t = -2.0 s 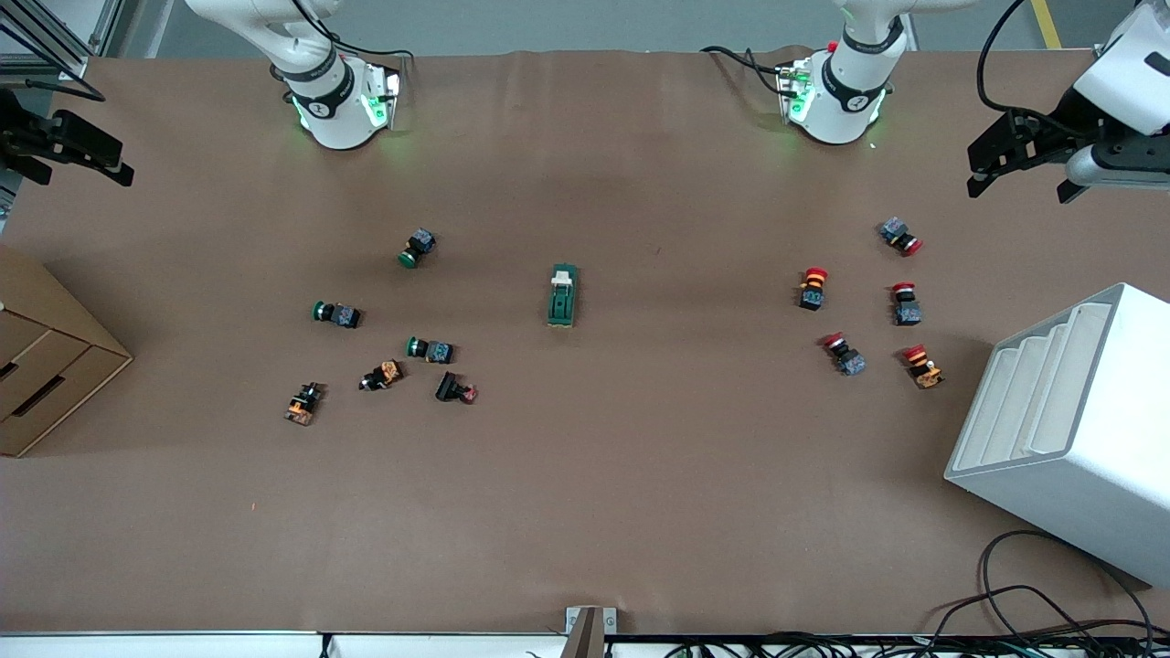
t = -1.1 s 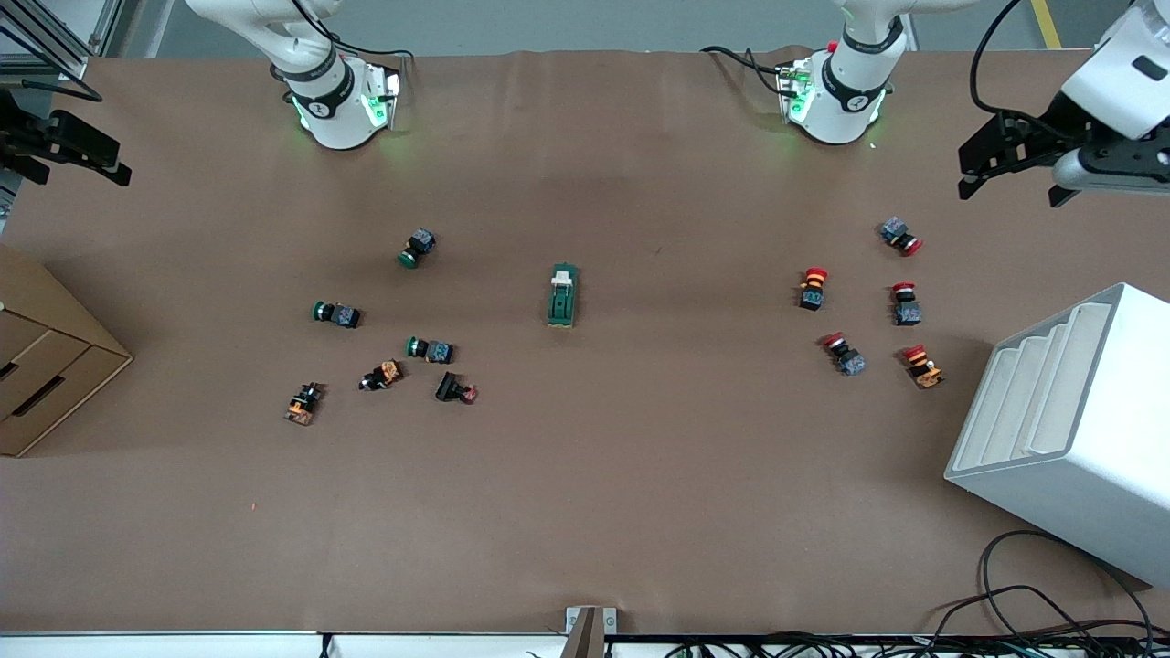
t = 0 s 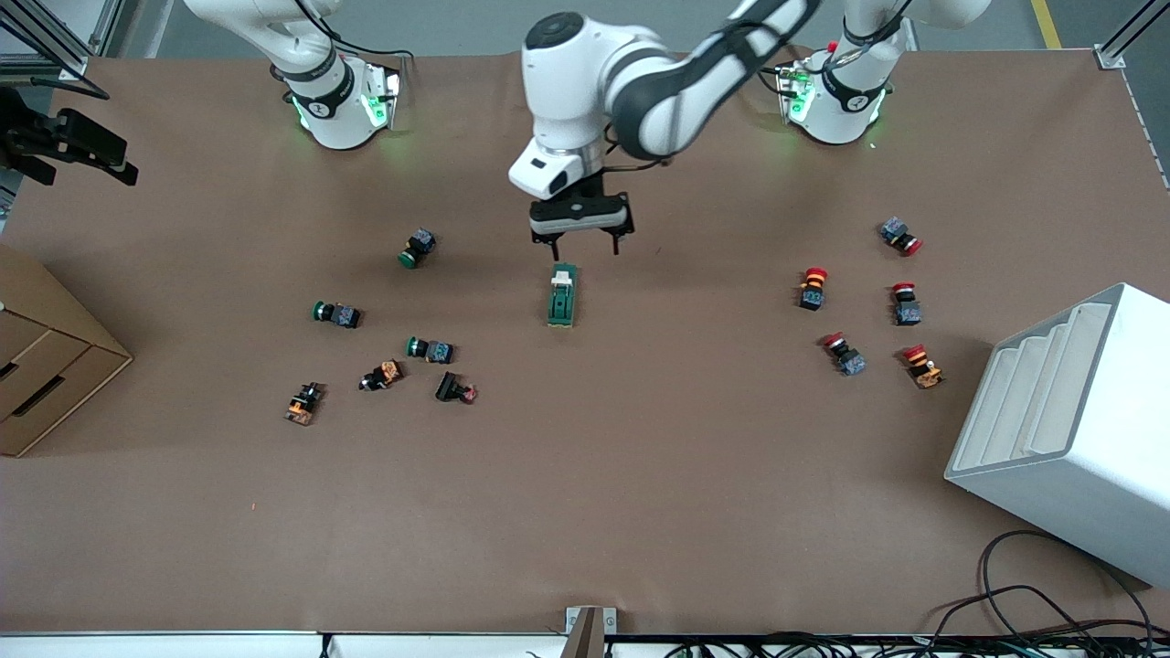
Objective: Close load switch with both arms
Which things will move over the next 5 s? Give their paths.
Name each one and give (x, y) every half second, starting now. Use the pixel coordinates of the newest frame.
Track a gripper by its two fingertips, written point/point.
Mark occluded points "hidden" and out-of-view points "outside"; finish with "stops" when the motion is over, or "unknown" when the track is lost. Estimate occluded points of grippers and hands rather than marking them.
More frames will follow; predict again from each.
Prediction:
robot's left gripper: (558, 258)/(612, 252) (536, 270)/(584, 263) (540, 266)/(584, 265) stops
robot's right gripper: (55, 177)/(132, 178) (54, 212)/(128, 215) (135, 296)/(200, 301) (257, 293)/(312, 316) (413, 283)/(454, 315) (520, 270)/(555, 302) (546, 274)/(577, 300) (552, 268)/(585, 293) (561, 268)/(593, 292) (563, 270)/(595, 294) (561, 282)/(591, 309)

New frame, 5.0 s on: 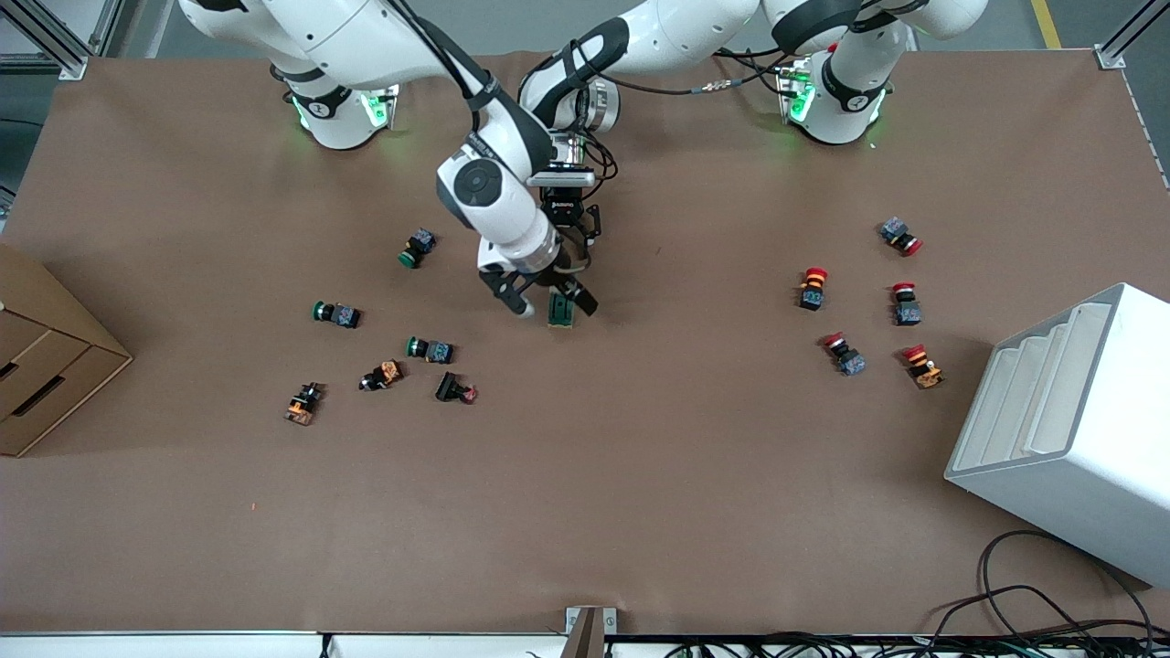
load switch lever with white handle: (561, 285) (561, 295) (560, 300) (559, 307) stops
robot's left gripper: (541, 258)/(584, 259) (541, 258)/(584, 259) (541, 258)/(584, 258) (543, 257)/(586, 256) (544, 256)/(587, 254) (545, 246)/(588, 240) (520, 241)/(566, 228) (529, 258)/(582, 242) (677, 327)/(745, 310) (860, 315)/(946, 310) (1014, 242)/(1104, 244)
robot's right gripper: (561, 284)/(591, 310) (556, 302)/(584, 330) (558, 304)/(587, 332) (558, 320)/(586, 348) (545, 334)/(574, 363) (428, 350)/(472, 369) (242, 330)/(300, 332) (118, 299)/(184, 301) (87, 285)/(155, 287) (88, 272)/(159, 275) (96, 240)/(170, 249)

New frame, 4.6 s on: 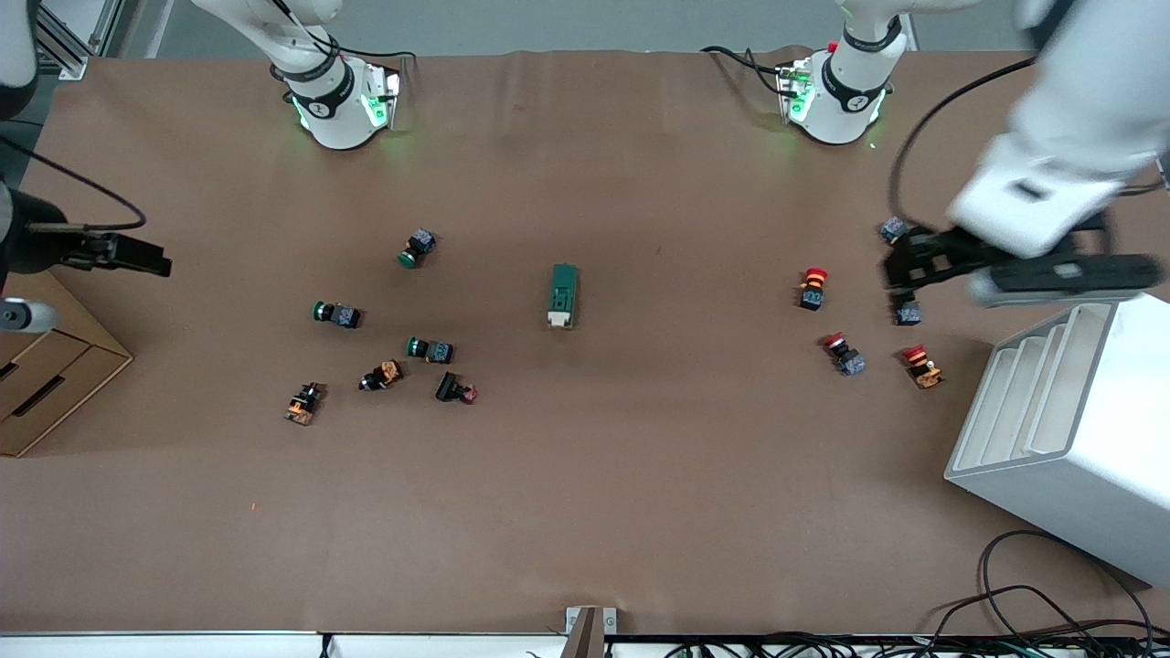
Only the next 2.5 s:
robot's left gripper: (902, 303)/(989, 301) (1017, 228)/(1106, 231) (999, 207)/(1085, 210) (966, 186)/(1051, 192) (978, 187)/(1063, 192) unknown
robot's right gripper: (94, 262)/(166, 268) (94, 235)/(168, 245) (92, 211)/(165, 221) (82, 185)/(157, 195) (76, 175)/(152, 185) unknown

